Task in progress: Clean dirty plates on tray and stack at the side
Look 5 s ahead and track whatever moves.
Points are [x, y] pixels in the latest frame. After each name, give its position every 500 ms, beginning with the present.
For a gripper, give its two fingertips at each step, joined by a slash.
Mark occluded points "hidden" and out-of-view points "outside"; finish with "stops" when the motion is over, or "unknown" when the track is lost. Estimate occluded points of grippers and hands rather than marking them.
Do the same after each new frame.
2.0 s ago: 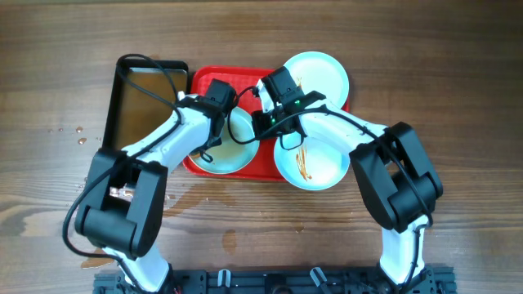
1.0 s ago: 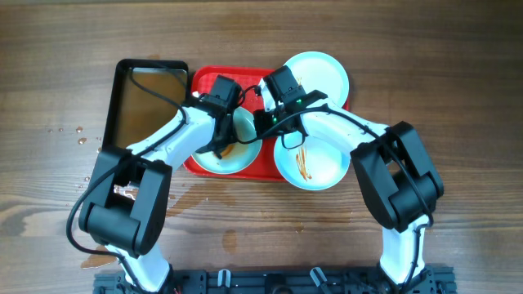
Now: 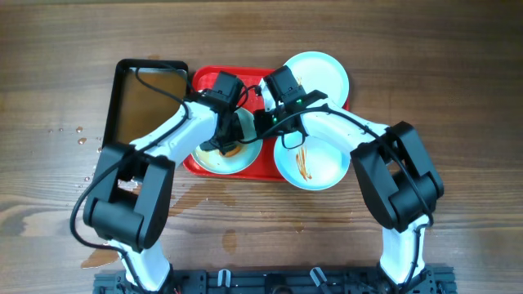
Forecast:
light blue plate: [226, 140] [224, 140] [228, 140] [232, 138] [246, 118] [269, 100] [256, 90] [249, 86] [246, 94] [241, 110] [238, 120]
orange sponge: [231, 149] [203, 151] [192, 138] [184, 131] [179, 131] [159, 130] [153, 132] [157, 132] [183, 131] [220, 130] [238, 134]
robot's left gripper: [226, 139]/[226, 139] [190, 143]/[190, 143] [195, 116]/[195, 116] [179, 122]/[179, 122] [172, 122]/[172, 122] [151, 121]/[152, 121] [144, 123]/[144, 123] [145, 124]/[145, 124] [186, 122]/[186, 122] [220, 115]/[220, 115] [242, 126]/[242, 126]
robot's right gripper: [258, 128]/[258, 128] [256, 129]/[256, 129] [258, 128]/[258, 128] [264, 127]/[264, 127] [287, 109]/[287, 109] [296, 80]/[296, 80] [281, 71]/[282, 71] [281, 80]/[281, 80] [275, 112]/[275, 112] [273, 116]/[273, 116] [272, 117]/[273, 117]

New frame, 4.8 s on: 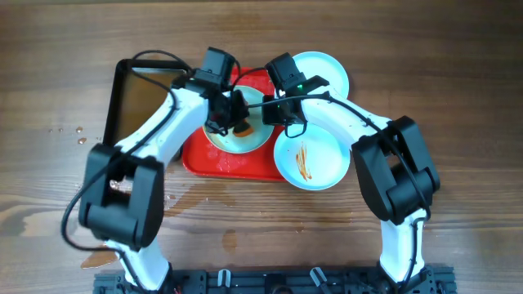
light blue plate: [239, 119] [237, 121] [232, 123] [234, 123] [232, 123] [234, 119] [237, 118] [234, 119] [236, 121] [239, 124] [250, 80]
orange sponge: [242, 129] [232, 141] [206, 139] [234, 139] [220, 135] [219, 122] [224, 123] [188, 114] [173, 128] [157, 143] [154, 145]
robot's left gripper: [241, 119]/[241, 119] [226, 133]/[226, 133] [198, 128]/[198, 128] [237, 123]/[237, 123] [203, 131]/[203, 131] [216, 110]/[216, 110] [217, 116]/[217, 115] [178, 103]/[178, 103] [152, 132]/[152, 132] [146, 136]/[146, 136] [146, 136]/[146, 136]
robot's right gripper: [272, 117]/[273, 117] [270, 118]/[270, 118] [266, 121]/[266, 121] [268, 119]/[269, 119] [267, 120]/[267, 120] [268, 117]/[269, 117] [271, 116]/[271, 116] [268, 118]/[268, 118] [269, 125]/[269, 125] [265, 116]/[265, 116] [279, 70]/[279, 70]

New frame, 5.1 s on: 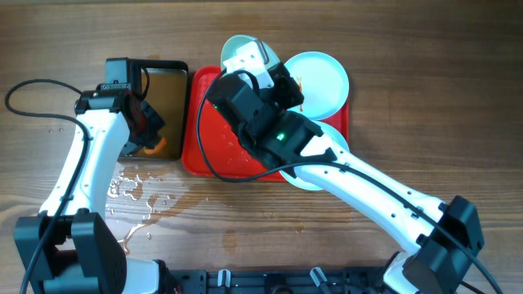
light blue plate: [253, 69] [254, 60] [249, 70] [278, 79] [350, 80] [398, 104] stops
light blue plate: [311, 155] [311, 155] [311, 155] [311, 155] [311, 155] [311, 155] [311, 155] [311, 155] [306, 153] [301, 151] [286, 146]
orange sponge: [154, 145] [155, 145] [155, 144] [155, 142] [156, 143] [158, 146] [159, 145] [163, 145] stops
robot's right gripper: [282, 63]/[282, 63] [278, 53]/[278, 53] [281, 65]/[281, 65] [314, 73]/[314, 73] [423, 86]/[423, 86] [432, 103]/[446, 119] [340, 105]/[364, 118] [297, 117]/[313, 117] [274, 148]/[281, 147] [274, 154]/[279, 153] [248, 152]/[250, 152]

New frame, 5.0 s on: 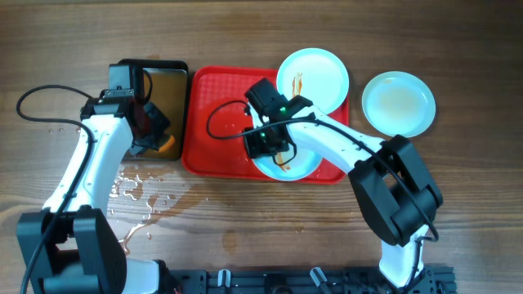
light blue plate: [286, 146] [274, 141] [275, 140] [275, 140] [272, 140] [244, 131] [239, 126] [248, 129] [250, 129] [251, 129] [246, 131]
orange sponge: [165, 145] [165, 145] [165, 145] [165, 144] [165, 145] [171, 143] [214, 134] [230, 130] [243, 134] [254, 138] [255, 140]
robot's left gripper: [155, 134]/[156, 134] [156, 135]/[156, 134] [156, 134]/[156, 134] [156, 134]/[156, 134] [156, 134]/[156, 134] [164, 133]/[164, 133] [210, 123]/[210, 123] [225, 118]/[226, 117] [246, 128]/[246, 128] [252, 126]/[252, 126] [252, 128]/[252, 128]
robot's right gripper: [248, 152]/[250, 152] [224, 131]/[232, 131] [313, 117]/[325, 118] [306, 139]/[317, 139] [302, 136]/[308, 136] [277, 134]/[277, 134] [273, 130]/[273, 130] [282, 134]/[283, 134] [281, 131]/[291, 133] [282, 132]/[285, 133] [277, 135]/[287, 137]

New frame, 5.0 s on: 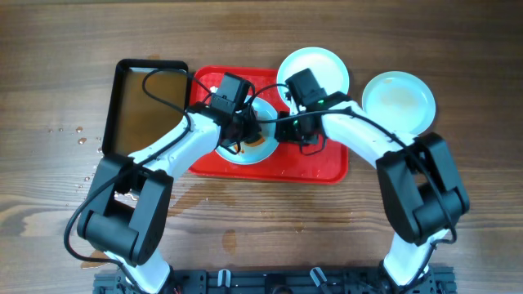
orange sponge: [255, 140] [255, 140] [254, 141] [258, 138] [259, 138] [253, 137] [244, 132] [235, 136] [225, 143] [244, 142] [240, 138]
robot's left gripper: [252, 128]/[252, 128] [252, 129]/[252, 129] [252, 129]/[252, 129] [253, 127]/[253, 127] [257, 128]/[257, 128] [231, 130]/[231, 130] [231, 120]/[231, 119] [254, 140]/[254, 140] [214, 140]/[214, 140] [247, 124]/[247, 124] [247, 128]/[247, 128]
robot's right gripper: [277, 135]/[287, 137] [280, 111]/[287, 110] [278, 121]/[285, 120] [282, 126]/[283, 126] [277, 130]/[277, 130] stops

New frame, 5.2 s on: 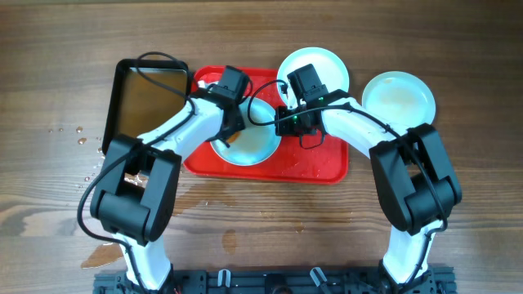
light blue plate: [245, 131] [243, 132] [243, 133] [243, 134] [242, 133] [242, 133] [243, 133] [243, 133] [247, 124] [250, 115] [253, 108]
orange sponge: [231, 136] [239, 132] [255, 143] [242, 142] [221, 136] [230, 140] [239, 147] [218, 144] [198, 139] [177, 134] [161, 131]
robot's left gripper: [222, 127]/[223, 127] [210, 113]/[210, 113] [258, 136]/[258, 136] [214, 138]/[214, 138] [196, 122]/[196, 122] [238, 124]/[238, 124] [235, 140]/[235, 140] [204, 134]/[205, 134] [172, 112]/[172, 112] [155, 121]/[155, 121] [153, 122]/[153, 122]
robot's right gripper: [278, 128]/[278, 128] [276, 129]/[276, 129] [277, 129]/[277, 129] [276, 129]/[276, 129] [275, 130]/[276, 130] [276, 129]/[276, 129] [276, 129]/[276, 129] [276, 130]/[276, 130] [276, 130]/[276, 130] [279, 107]/[279, 107] [290, 89]/[290, 89]

